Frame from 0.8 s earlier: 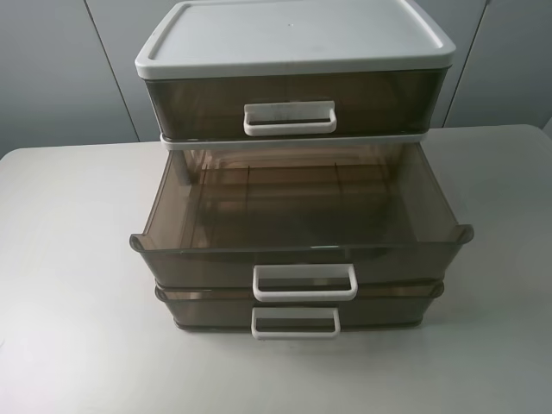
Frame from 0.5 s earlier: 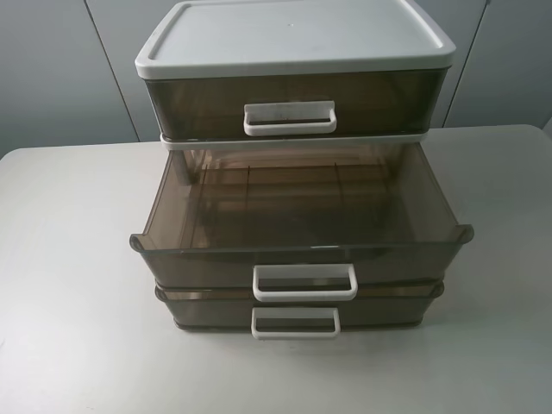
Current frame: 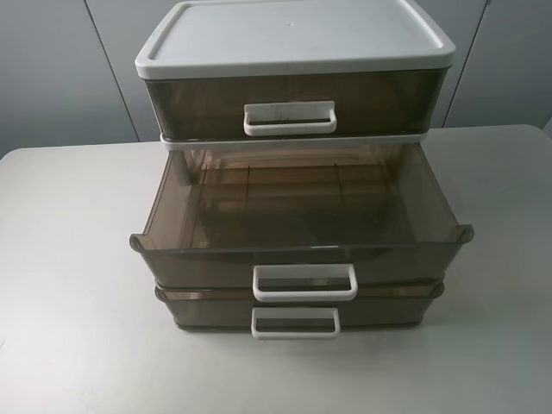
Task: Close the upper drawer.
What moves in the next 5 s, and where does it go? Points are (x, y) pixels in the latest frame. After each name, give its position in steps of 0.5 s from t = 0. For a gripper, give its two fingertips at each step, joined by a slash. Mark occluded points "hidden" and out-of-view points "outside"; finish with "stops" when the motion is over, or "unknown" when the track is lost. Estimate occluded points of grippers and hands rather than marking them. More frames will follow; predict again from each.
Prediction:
translucent brown drawer with white handle: (299, 214) (299, 214) (299, 214) (299, 214) (299, 214) (301, 211) (300, 190) (298, 172) (296, 164) (295, 157) (295, 157)
black robot gripper: outside outside outside (304, 390)/(314, 254) (293, 404)/(302, 283) (288, 396)/(298, 293) (292, 328)/(301, 247) (291, 280)/(300, 211) (285, 266)/(298, 197) (280, 252)/(295, 184) (282, 265)/(298, 186)

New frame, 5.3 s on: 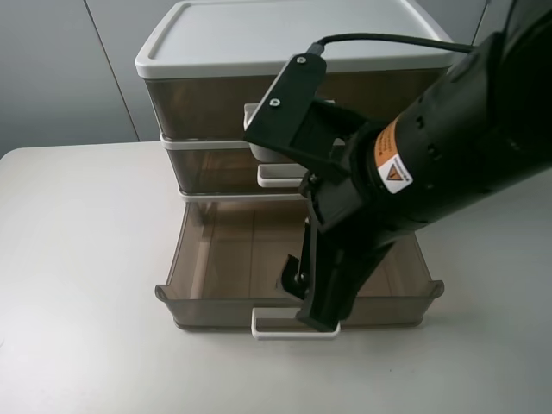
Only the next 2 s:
black robot gripper: (284, 280)/(300, 191) (503, 159)/(550, 82) outside outside outside

